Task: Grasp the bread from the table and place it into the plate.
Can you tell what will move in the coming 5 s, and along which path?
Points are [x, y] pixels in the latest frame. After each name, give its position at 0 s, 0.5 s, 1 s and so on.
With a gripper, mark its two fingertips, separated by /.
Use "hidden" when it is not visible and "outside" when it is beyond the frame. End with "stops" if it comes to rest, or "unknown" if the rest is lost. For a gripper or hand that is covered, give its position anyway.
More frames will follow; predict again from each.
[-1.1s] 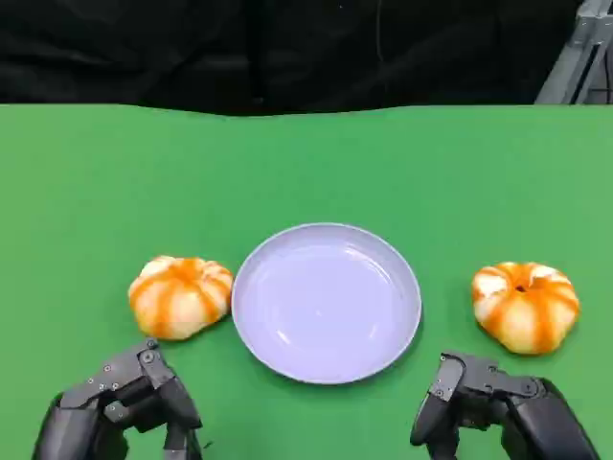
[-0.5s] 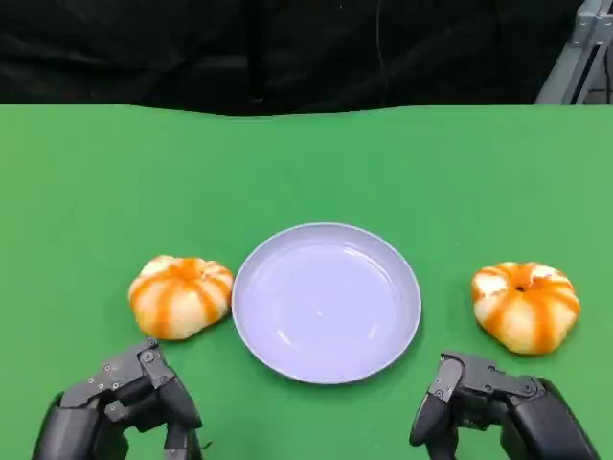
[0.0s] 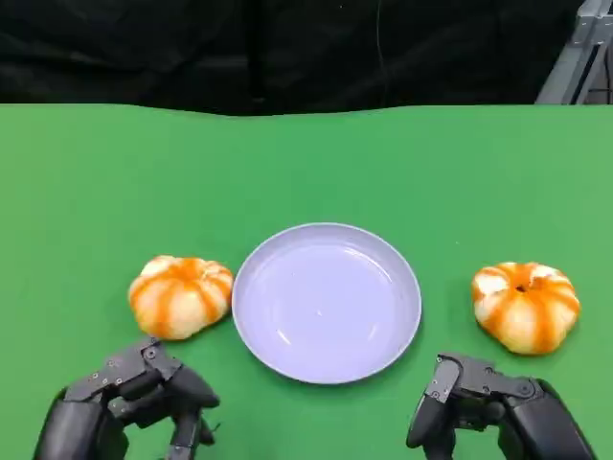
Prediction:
round orange-striped bread: [181, 297] [181, 297] [181, 297] [181, 297] [184, 297] [150, 249] [191, 237] [232, 225] [269, 224] [288, 263] [307, 303]
left gripper: [194, 410]/[217, 402] [193, 373]/[213, 326] [192, 335]/[209, 250] [187, 333]/[207, 257] [190, 324]/[212, 272] [163, 290]/[172, 237] [203, 280]/[212, 226] [243, 270]/[251, 215] [277, 266]/[284, 207] [288, 290]/[290, 212] [299, 313]/[297, 217]
right gripper: [439, 451]/[411, 445] [439, 452]/[411, 446] [440, 453]/[412, 446] [440, 455]/[411, 449] [438, 458]/[407, 458] [436, 455]/[406, 449] [436, 456]/[407, 451] [436, 457]/[407, 452] [436, 458]/[408, 453] stops

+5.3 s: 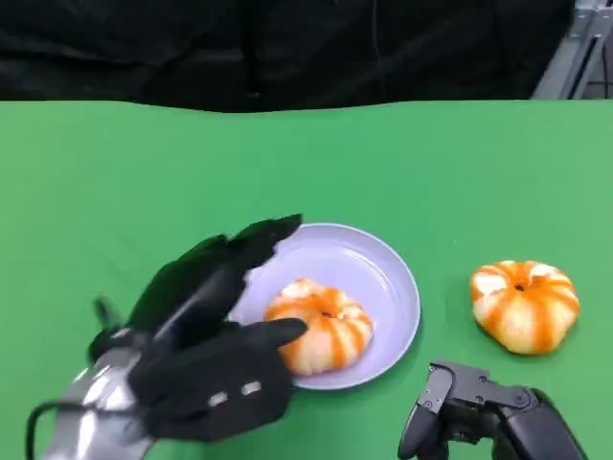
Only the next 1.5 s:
left gripper: [306, 327]/[301, 219] [221, 348]/[258, 327] [184, 414]/[211, 422] [182, 422]/[206, 429]
right gripper: [432, 458]/[402, 456] [431, 458]/[402, 456] [434, 458]/[405, 453] [443, 452]/[415, 446]

